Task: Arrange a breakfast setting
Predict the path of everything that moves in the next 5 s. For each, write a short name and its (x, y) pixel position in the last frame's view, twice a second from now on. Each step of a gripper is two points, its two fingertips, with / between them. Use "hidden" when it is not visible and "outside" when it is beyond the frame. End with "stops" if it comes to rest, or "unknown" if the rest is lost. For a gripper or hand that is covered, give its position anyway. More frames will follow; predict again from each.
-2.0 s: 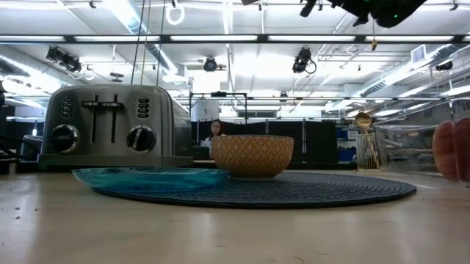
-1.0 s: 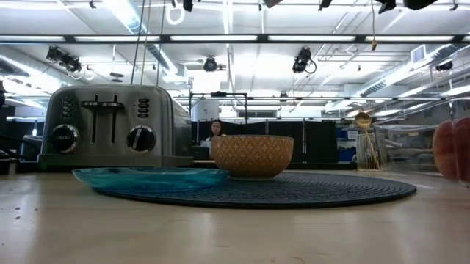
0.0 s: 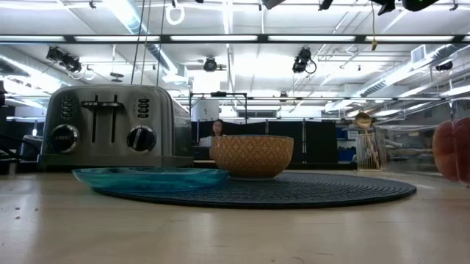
pink cereal box: (273, 1) (276, 1) (309, 1) (354, 2) (353, 12) (349, 26) (342, 40) (337, 52) (333, 59) (332, 62) (333, 65)
robot's left gripper: outside outside outside outside (213, 12)/(213, 11) (241, 53)/(242, 52) (241, 77)/(241, 77) (223, 86)/(223, 85) (222, 106)/(222, 106) (222, 117)/(222, 117) (225, 115)/(226, 115)
robot's right gripper: outside outside outside outside outside outside/(382, 5) (387, 7)/(373, 22) (380, 19)/(366, 32) (375, 23)/(362, 34) (373, 25)/(360, 38) (373, 25)/(360, 38)

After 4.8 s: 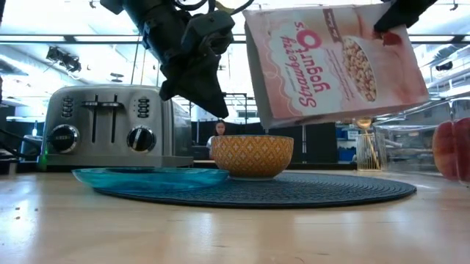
pink cereal box: (334, 65) (331, 66) (329, 68) (326, 70) (324, 71) (322, 70) (321, 68) (322, 67) (321, 67) (317, 66) (315, 63)
robot's left gripper: (225, 116)/(225, 115) (226, 114)/(226, 114) (226, 114)/(226, 114) (225, 98)/(225, 98) (225, 98)/(225, 98) (225, 99)/(225, 98) (224, 99)/(225, 98) (224, 99)/(225, 98) (227, 99)/(227, 99) (226, 99)/(226, 99) (223, 91)/(224, 90)
robot's right gripper: (373, 24)/(360, 37) (372, 27)/(358, 39) (366, 24)/(354, 36) (365, 27)/(352, 39) (362, 29)/(350, 39) (361, 29)/(349, 39) (361, 25)/(348, 36) (364, 27)/(350, 38) (358, 21)/(345, 31) (356, 18)/(342, 28) (354, 15)/(340, 25)

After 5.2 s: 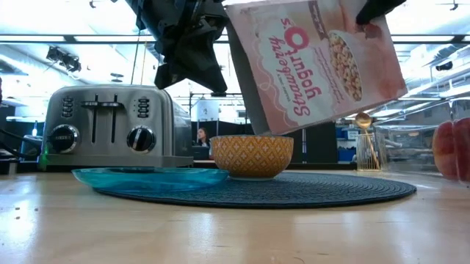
pink cereal box: (314, 61) (311, 59) (306, 61) (309, 62) (308, 61) (307, 60) (308, 61) (309, 61) (310, 61) (318, 59) (326, 57)
robot's left gripper: (223, 90)/(224, 90) (223, 90)/(224, 90) (222, 90)/(223, 90) (218, 93)/(218, 93) (207, 82)/(207, 82) (206, 83)/(207, 82) (206, 82)/(207, 82) (207, 82)/(207, 82) (209, 80)/(209, 80) (213, 77)/(213, 77) (227, 55)/(227, 55)
robot's right gripper: (356, 15)/(342, 26) (356, 13)/(341, 23) (350, 16)/(335, 24) (351, 14)/(337, 24) (350, 15)/(336, 24) (348, 12)/(334, 21) (350, 16)/(336, 25) (354, 15)/(339, 24) (351, 12)/(337, 22) (360, 10)/(346, 21) (370, 9)/(355, 20)

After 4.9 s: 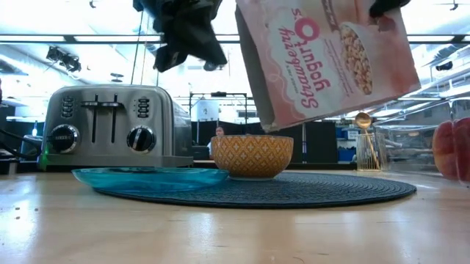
pink cereal box: (325, 57) (331, 55) (339, 45) (343, 23) hidden hidden hidden hidden hidden hidden hidden
robot's left gripper: (224, 64)/(224, 63) (240, 26)/(240, 25) outside outside outside outside outside outside outside outside outside
robot's right gripper: (370, 8)/(355, 19) (377, 22)/(363, 32) (394, 15)/(380, 27) outside/(386, 2) outside outside outside outside outside outside outside

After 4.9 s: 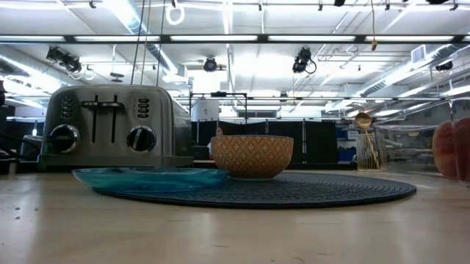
pink cereal box: hidden (256, 4) (257, 48) (265, 79) (267, 101) (266, 108) (265, 111) (264, 115) stops
robot's left gripper: outside outside (245, 41)/(248, 39) (252, 77)/(256, 76) (257, 96)/(260, 96) (255, 111)/(258, 111) (248, 118)/(255, 118) (243, 102)/(255, 102) (241, 84)/(253, 81) (243, 77)/(255, 73) (241, 74)/(255, 69)

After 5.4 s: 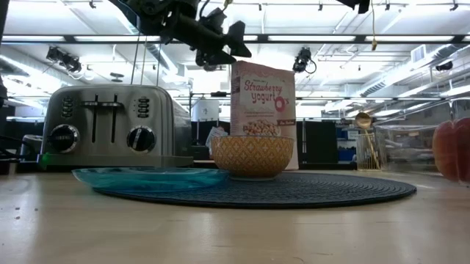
robot's left gripper: (237, 62)/(251, 56) (214, 31)/(227, 22) (161, 45)/(176, 40) (131, 70)/(150, 66) (140, 90)/(159, 88) (155, 102)/(173, 100) (159, 101)/(168, 99) (161, 100)/(169, 99) (164, 98)/(171, 97) stops

